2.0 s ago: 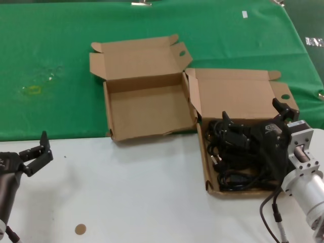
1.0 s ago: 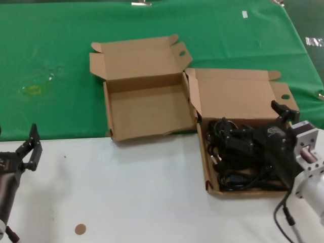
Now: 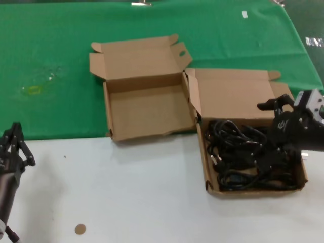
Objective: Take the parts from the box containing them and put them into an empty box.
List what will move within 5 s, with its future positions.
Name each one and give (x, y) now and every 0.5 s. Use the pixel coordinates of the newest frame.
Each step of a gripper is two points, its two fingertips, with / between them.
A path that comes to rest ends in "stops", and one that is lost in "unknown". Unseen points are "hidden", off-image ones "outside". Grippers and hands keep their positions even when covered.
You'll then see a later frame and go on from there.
bundled black power cord: (253, 141) (253, 141) (253, 141) (253, 141) (251, 138) (238, 125) (198, 102) (158, 93) (153, 97) (148, 100) (147, 101)
robot's right gripper: (240, 151)/(260, 108) (256, 170)/(258, 122) (258, 165)/(258, 122) (256, 157)/(256, 127) (252, 147)/(252, 134) (238, 128)/(238, 122) (193, 106)/(194, 99) (152, 95)/(153, 89) (150, 95)/(150, 89) (149, 97)/(150, 87) (148, 100)/(150, 81)

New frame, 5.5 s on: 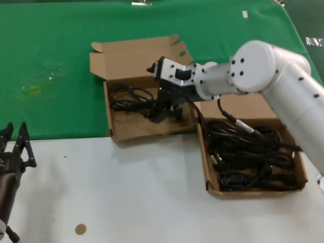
robot's left gripper: (16, 126)/(23, 126) (8, 128)/(30, 126) outside/(40, 129) outside/(45, 131) stops
robot's right gripper: (142, 110)/(148, 74) (132, 115)/(149, 73) (139, 112)/(168, 74) (164, 109)/(202, 80) (202, 111)/(247, 93) (226, 115)/(274, 102) stops

